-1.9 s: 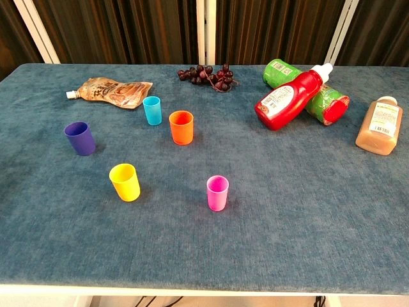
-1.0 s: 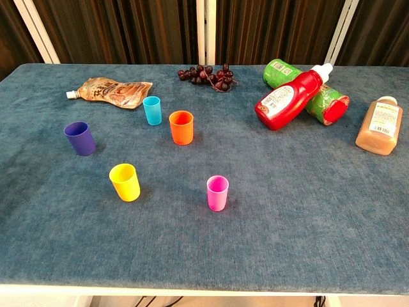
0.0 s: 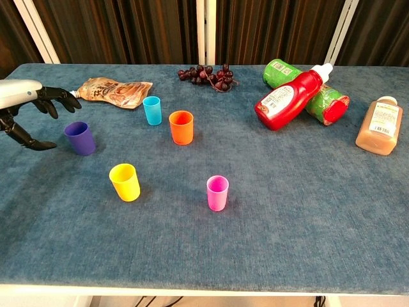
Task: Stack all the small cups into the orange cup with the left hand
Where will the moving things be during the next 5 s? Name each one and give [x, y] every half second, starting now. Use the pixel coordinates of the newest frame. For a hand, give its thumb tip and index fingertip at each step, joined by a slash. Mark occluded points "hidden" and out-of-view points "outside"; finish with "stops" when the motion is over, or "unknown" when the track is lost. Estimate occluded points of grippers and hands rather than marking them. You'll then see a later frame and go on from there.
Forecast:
purple cup: [80, 138] [80, 138] [83, 132] [117, 109] [165, 101] [178, 105] [180, 122] [181, 127] stops
left robot hand: [56, 145]/[81, 107] [69, 145]/[87, 118] [79, 137]/[91, 117] [115, 113]/[125, 94] [165, 105]/[174, 86] [179, 108]/[186, 90] [177, 111]/[192, 83] [149, 111]/[167, 82] [77, 169]/[112, 123] [95, 203]/[132, 155] [119, 194]/[141, 165]

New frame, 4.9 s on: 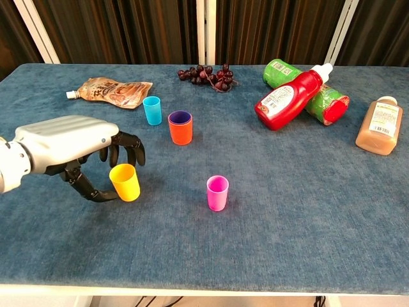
yellow cup: [125, 182] [125, 181] [139, 120] [170, 106] [180, 105] [180, 119] [181, 125] stops
light blue cup: [153, 111] [153, 111] [153, 111] [153, 111] [153, 111] [153, 111] [153, 111] [153, 111] [153, 110] [153, 106] [164, 86]
left robot hand: [119, 194]/[142, 164] [122, 193]/[136, 169] [139, 130]/[147, 106] [172, 114]/[176, 92] [182, 114]/[185, 92] [173, 107]/[181, 83] [156, 106]/[167, 80] [148, 114]/[158, 91] [157, 114]/[162, 98] [159, 109]/[159, 96] [169, 90]/[171, 75]

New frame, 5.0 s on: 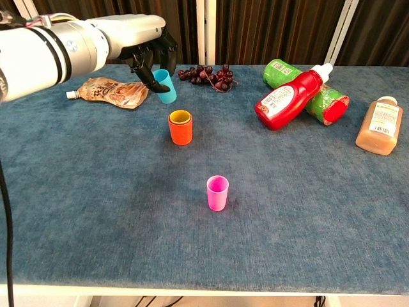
light blue cup: [164, 86] [175, 103] [178, 115] [181, 124] [181, 124] hidden [181, 124] stops
pink cup: [217, 193] [217, 193] [217, 193] [217, 193] [217, 193] [217, 193] [217, 193] [215, 192] [214, 194] [217, 195] [196, 141]
left robot hand: [169, 90]/[171, 75] [180, 107]/[182, 92] [182, 109]/[195, 74] [173, 122]/[200, 70] [142, 176]/[188, 125] [189, 196]/[240, 152] [200, 204]/[239, 174] [204, 206]/[229, 188] [209, 205]/[226, 191] [213, 207]/[228, 190] [194, 152]/[204, 134]

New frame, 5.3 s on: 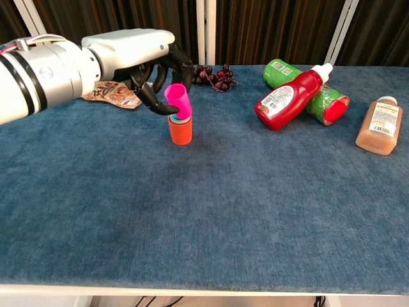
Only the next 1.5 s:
pink cup: [179, 101] [171, 100] [178, 106] [180, 123]
left robot hand: [178, 110]/[185, 93] [172, 107]/[176, 90] [180, 114]/[185, 98] [169, 106]/[190, 56]

